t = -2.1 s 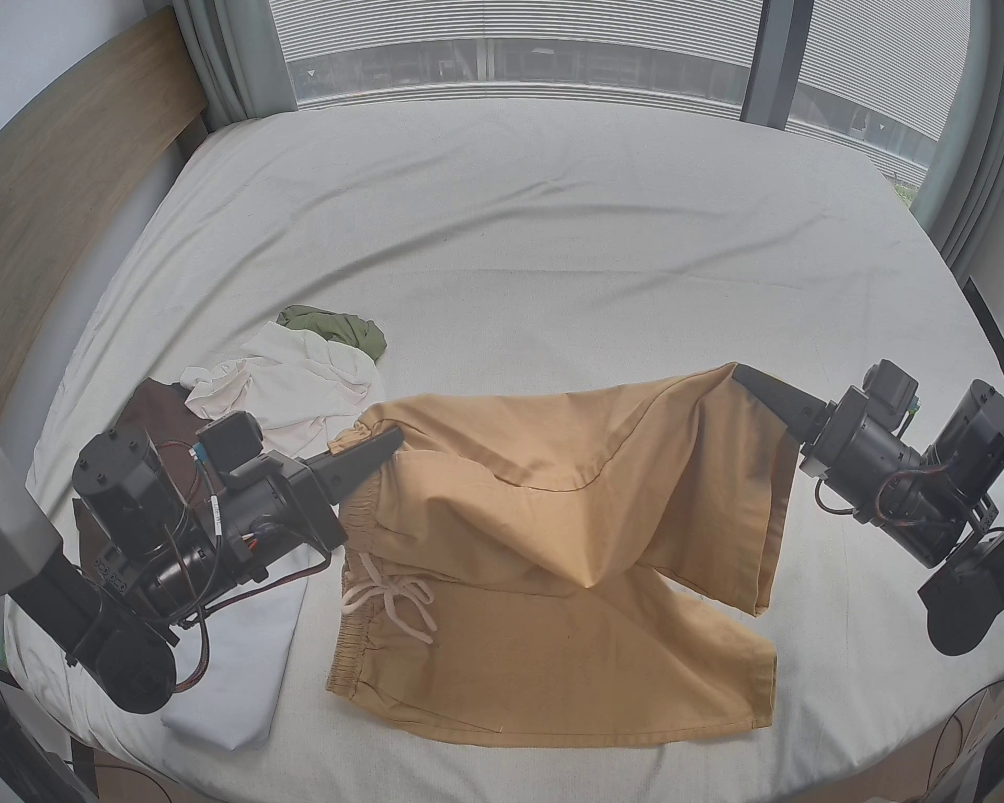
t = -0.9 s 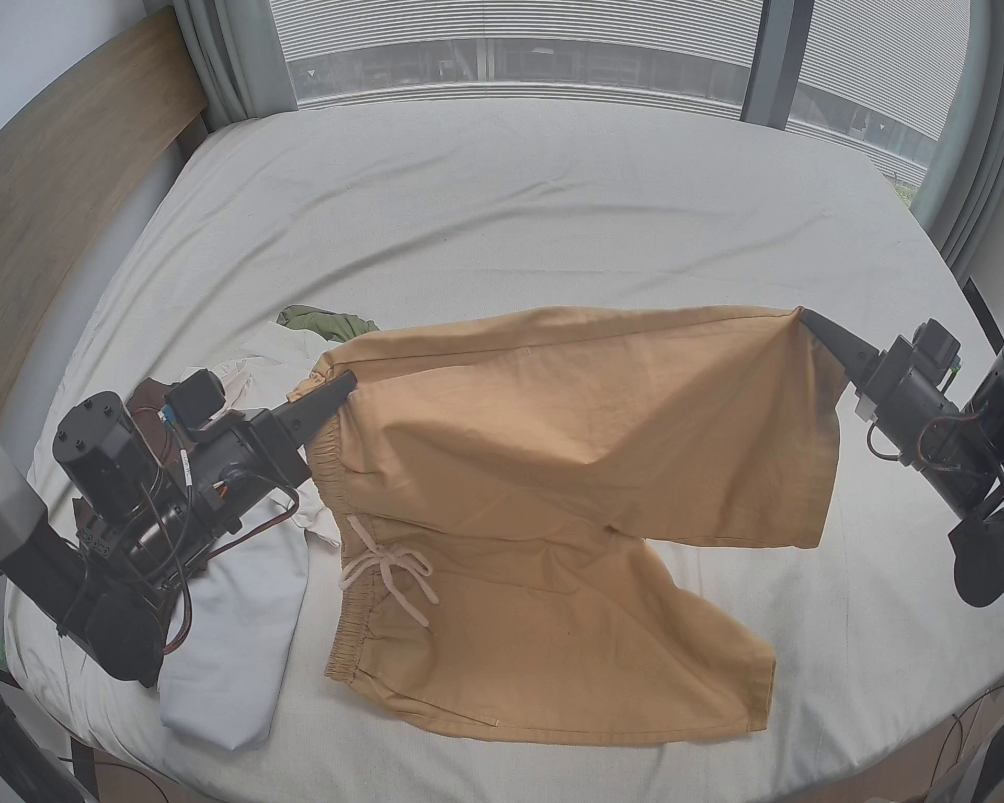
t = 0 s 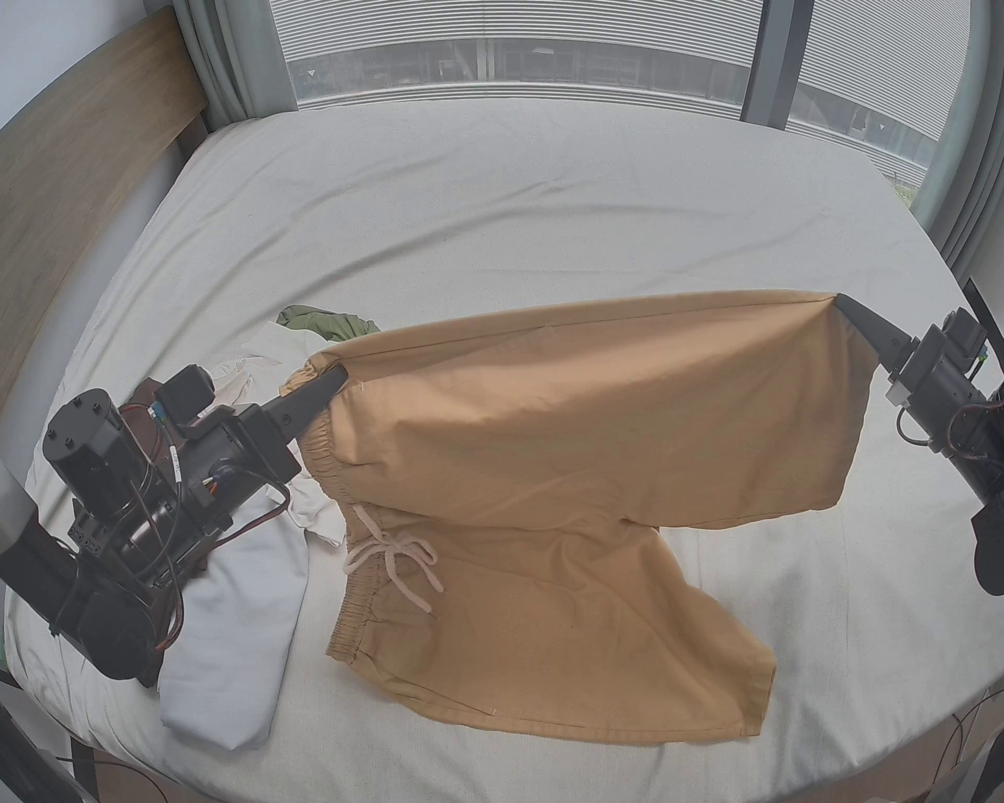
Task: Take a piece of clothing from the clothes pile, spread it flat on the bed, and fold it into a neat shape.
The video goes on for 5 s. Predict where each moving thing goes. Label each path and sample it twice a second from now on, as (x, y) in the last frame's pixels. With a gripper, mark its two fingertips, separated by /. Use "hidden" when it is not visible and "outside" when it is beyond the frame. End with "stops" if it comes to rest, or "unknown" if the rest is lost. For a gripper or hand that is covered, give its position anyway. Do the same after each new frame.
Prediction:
tan drawstring shorts: (573, 505) (574, 502) (576, 500) (571, 509) (568, 514) (564, 516) (553, 525) stops
robot's left gripper: (335, 371)/(338, 370) (332, 371)/(335, 371) (337, 364)/(340, 363) (351, 366)/(354, 365) (363, 360)/(366, 359) (368, 355)/(371, 354) (354, 359)/(391, 340) (349, 394)/(399, 365) (338, 468)/(392, 453) (337, 489)/(393, 487) (346, 494)/(403, 494)
robot's right gripper: (846, 292)/(846, 294) (848, 286)/(848, 288) (843, 283)/(843, 285) (814, 307)/(815, 308) (790, 315)/(790, 317) (767, 308)/(768, 309) (758, 313)/(766, 326) (775, 377)/(795, 400) (771, 489)/(803, 490) (757, 563)/(793, 556) (739, 619)/(778, 603)

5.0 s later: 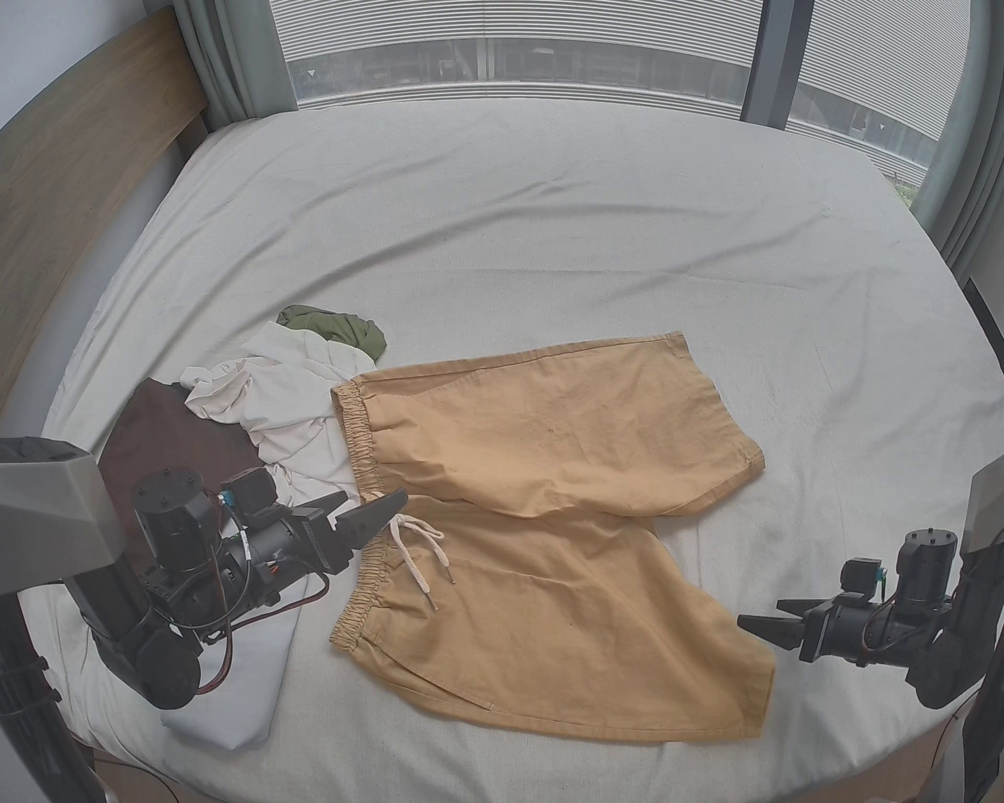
robot's right gripper: (739, 619)/(778, 603) (725, 657)/(764, 641) (696, 670)/(733, 647) (664, 671)/(696, 643) (626, 722)/(659, 686) (623, 731)/(659, 696) (676, 633)/(709, 615) (680, 655)/(717, 648) (676, 657)/(712, 657) (697, 643)/(699, 643) (734, 575)/(736, 575)

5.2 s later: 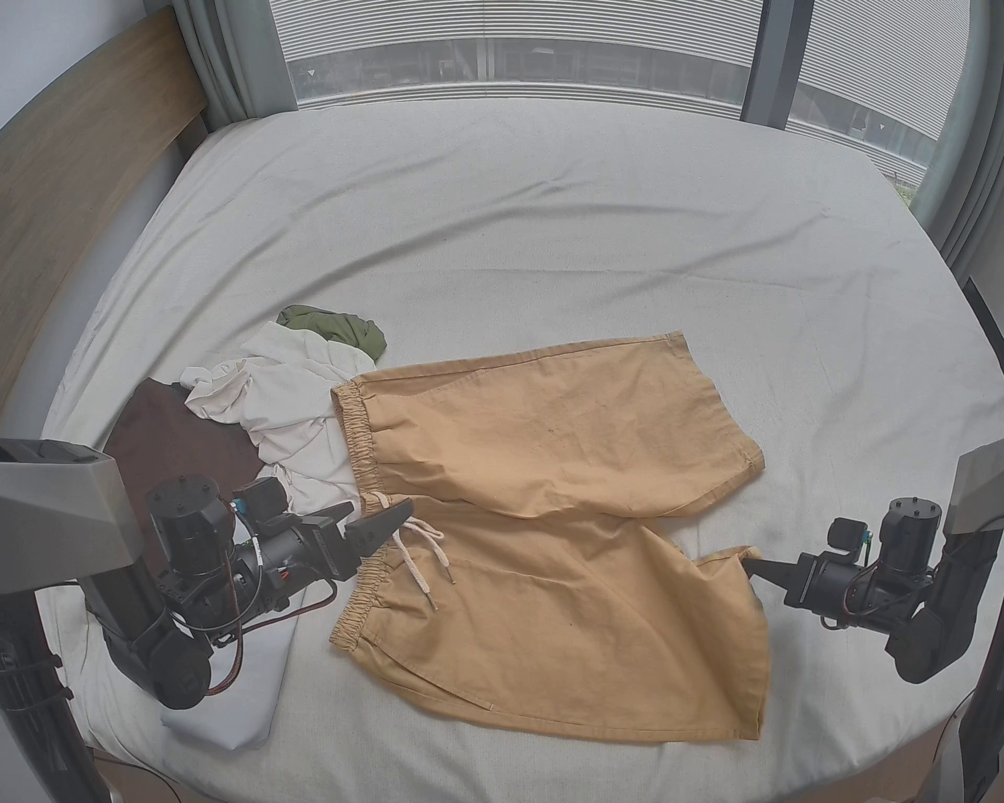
robot's left gripper: (351, 504)/(409, 504) (353, 507)/(410, 507) (351, 513)/(408, 514) (344, 558)/(403, 566) (336, 592)/(396, 605) (325, 643)/(386, 660) (330, 637)/(390, 653) (353, 633)/(360, 635) stops
robot's right gripper: (748, 556)/(750, 556) (764, 527)/(766, 527) (766, 522)/(768, 522) (763, 505)/(789, 511) (774, 483)/(808, 492) (771, 483)/(806, 491) (770, 484)/(805, 493) (767, 497)/(804, 501) (757, 551)/(798, 544) (743, 649)/(787, 627) (726, 714)/(770, 687)

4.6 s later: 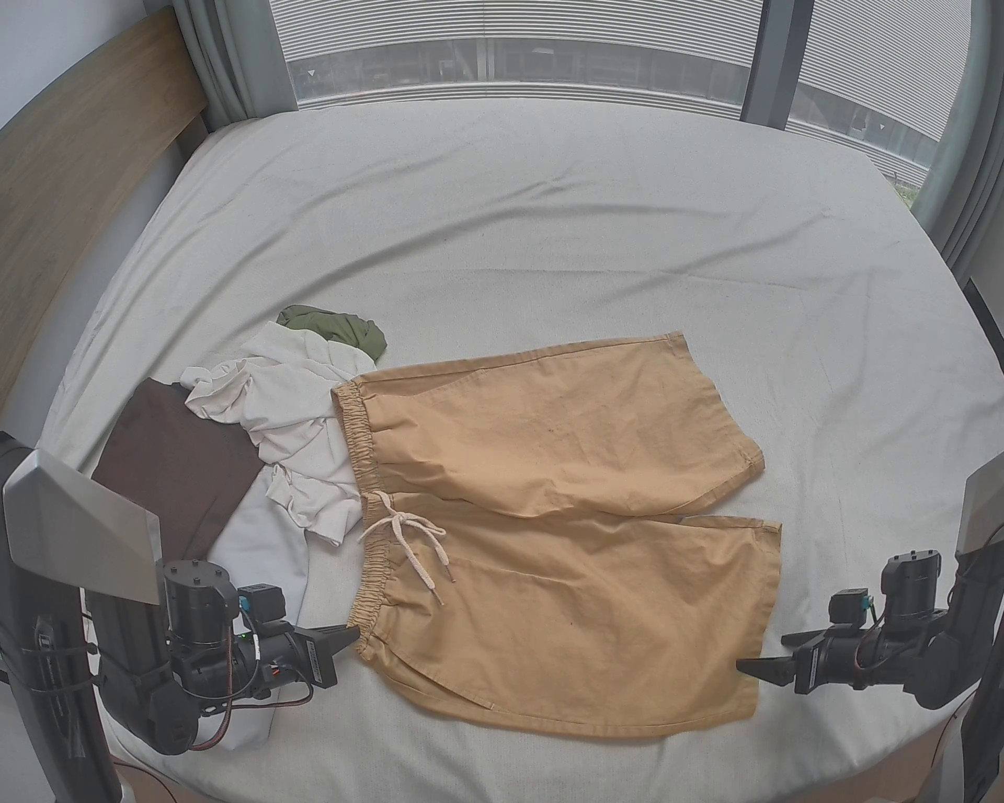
tan drawstring shorts: (557, 530) (557, 530) (557, 530) (557, 530) (558, 534) (560, 544) (562, 553) (561, 542) (559, 519) (562, 498) (567, 484)
robot's left gripper: (354, 630)/(357, 630) (354, 629)/(358, 630) (354, 629)/(358, 630) (354, 629)/(358, 630) (354, 637)/(358, 638) (349, 677)/(352, 678) (350, 706)/(354, 707) (359, 649)/(363, 650) (368, 566)/(372, 566) (361, 520)/(364, 520) (355, 489)/(359, 488)
robot's right gripper: (739, 665)/(783, 643) (722, 716)/(767, 687) (709, 720)/(752, 692) (724, 717)/(729, 714) (737, 711)/(740, 710) (743, 725)/(745, 723) (745, 737)/(748, 735) (739, 668)/(741, 666) (742, 585)/(744, 584) (752, 525)/(753, 524) (763, 478)/(764, 479)

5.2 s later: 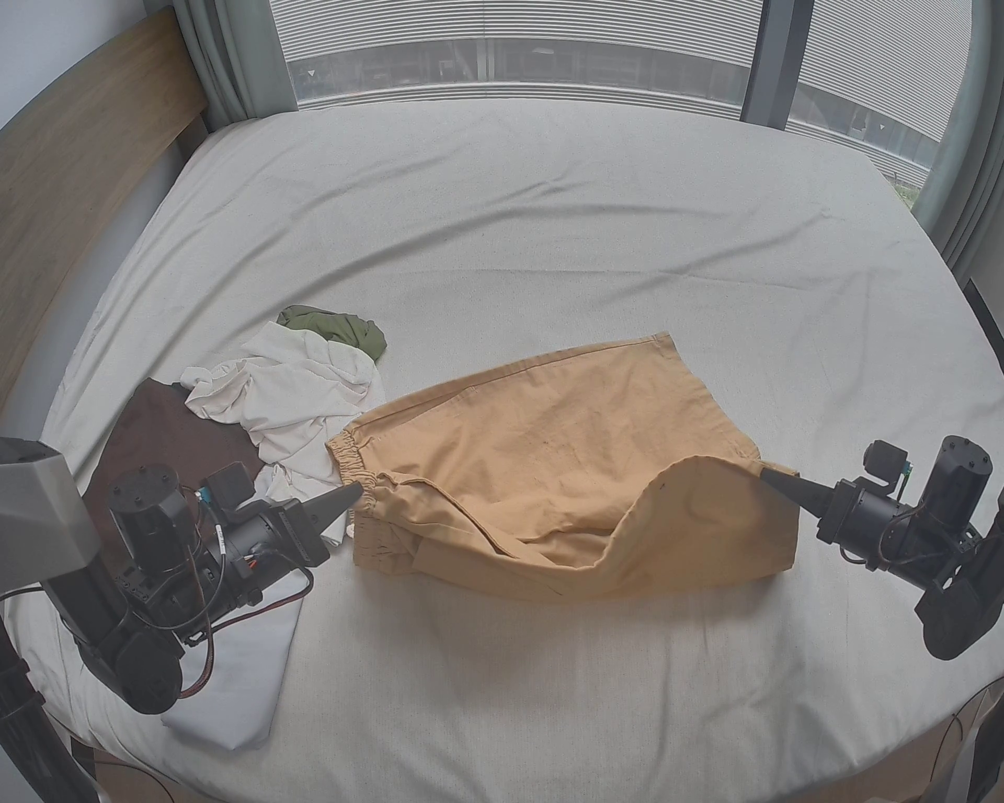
tan drawstring shorts: (568, 480) (572, 470) (575, 461) (572, 453) (570, 445) (568, 440) (565, 439) (564, 440) (560, 441) (551, 445) (543, 450)
robot's left gripper: (355, 487)/(358, 486) (350, 477)/(354, 476) (349, 465)/(352, 464) (343, 461)/(346, 460) (331, 453)/(335, 451) (326, 446)/(329, 445) (322, 444)/(326, 442) (328, 445)/(331, 443) (329, 446)/(336, 443) (293, 430)/(341, 403) (307, 417)/(353, 388)
robot's right gripper: (767, 465)/(769, 465) (771, 411)/(772, 412) (768, 365)/(770, 366) (749, 334)/(751, 335) (729, 306)/(730, 307) (716, 291)/(718, 292) (701, 291)/(702, 293) (696, 294)/(698, 295) (696, 298)/(698, 299) (682, 271)/(715, 293) (700, 313)/(733, 339)

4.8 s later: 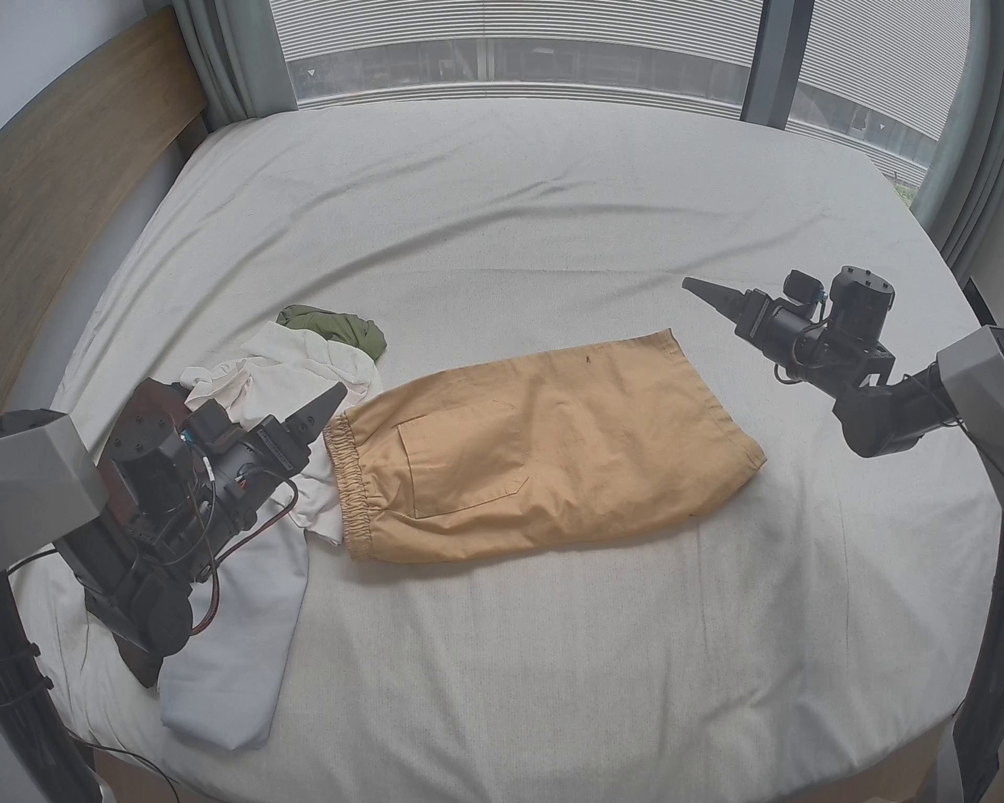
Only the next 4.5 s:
robot's left gripper: (297, 418)/(343, 388) (311, 428)/(364, 413) (306, 454)/(376, 478) (296, 462)/(366, 492) (301, 474)/(371, 503) stops
robot's right gripper: (690, 283)/(723, 308) (726, 375)/(755, 394) (728, 427)/(757, 439) (717, 460)/(748, 472) (699, 491)/(732, 503) (690, 490)/(724, 502) (668, 473)/(698, 492) (647, 463)/(679, 482) (646, 455)/(677, 477) (662, 471)/(663, 472)

